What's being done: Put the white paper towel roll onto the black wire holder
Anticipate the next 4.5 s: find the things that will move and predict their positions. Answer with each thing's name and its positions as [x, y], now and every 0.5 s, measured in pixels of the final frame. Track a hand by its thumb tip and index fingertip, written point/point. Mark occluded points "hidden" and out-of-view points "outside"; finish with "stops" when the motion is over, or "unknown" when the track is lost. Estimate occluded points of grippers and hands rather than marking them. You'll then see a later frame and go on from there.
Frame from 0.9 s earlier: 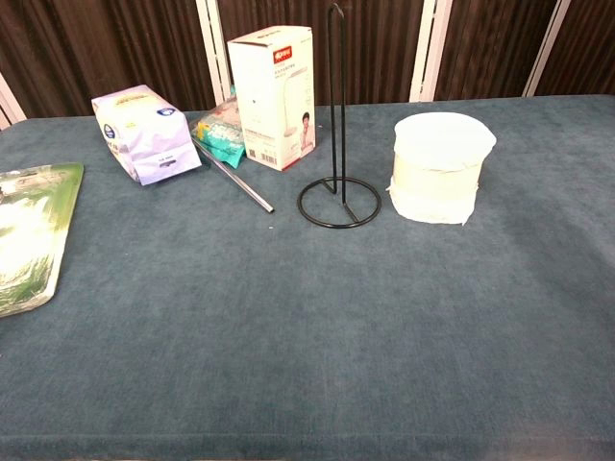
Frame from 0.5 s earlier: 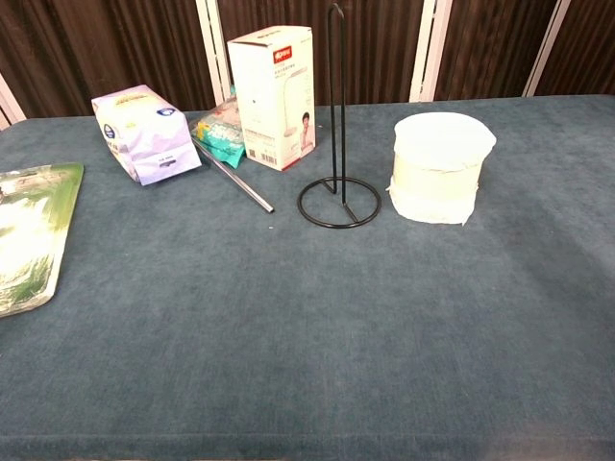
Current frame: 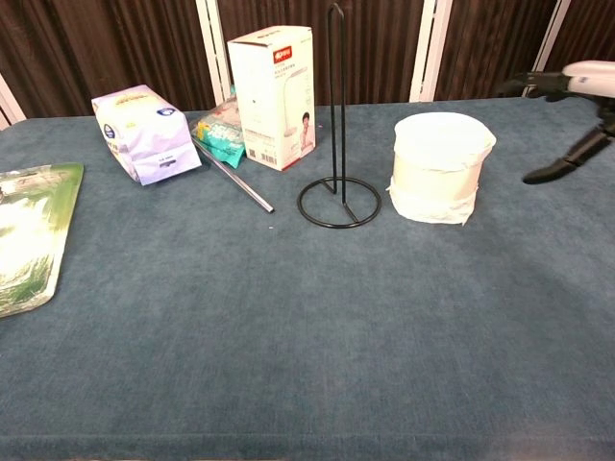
white paper towel roll: [439, 167] [439, 167] [439, 167] [445, 158] [441, 88] hidden [348, 4] [338, 42] [334, 165] [332, 168]
right five-fingered robot hand: [525, 180]/[498, 90] [465, 164]/[454, 87] [440, 179]/[426, 109] [441, 161]/[433, 105] [443, 89]/[445, 25] outside outside outside outside [449, 54]/[452, 0]

